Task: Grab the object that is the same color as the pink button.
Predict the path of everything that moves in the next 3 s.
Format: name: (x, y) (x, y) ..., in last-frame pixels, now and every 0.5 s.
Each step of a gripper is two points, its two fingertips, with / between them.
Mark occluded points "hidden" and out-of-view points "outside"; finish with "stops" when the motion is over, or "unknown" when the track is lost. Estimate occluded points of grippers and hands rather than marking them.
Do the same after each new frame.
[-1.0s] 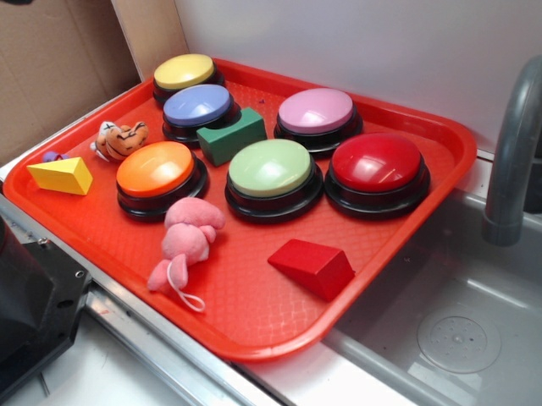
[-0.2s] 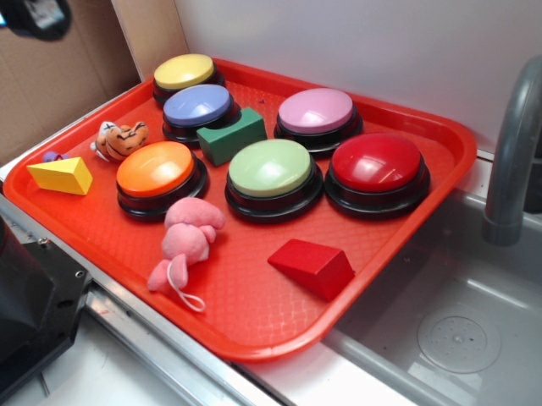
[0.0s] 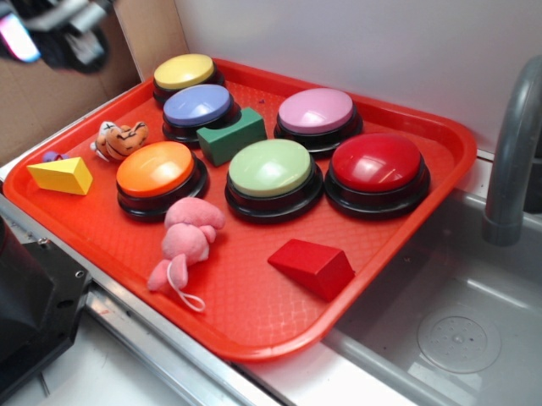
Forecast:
pink plush bunny: (185, 242) (185, 242) (185, 242) (185, 241) (182, 239) (175, 217) (167, 140)
robot's right gripper: (46, 65)/(93, 69) (114, 170)/(184, 169) (146, 237)/(218, 235) (154, 255)/(224, 253) (171, 259)/(219, 255) (172, 250)/(212, 250) (157, 153)/(193, 157)

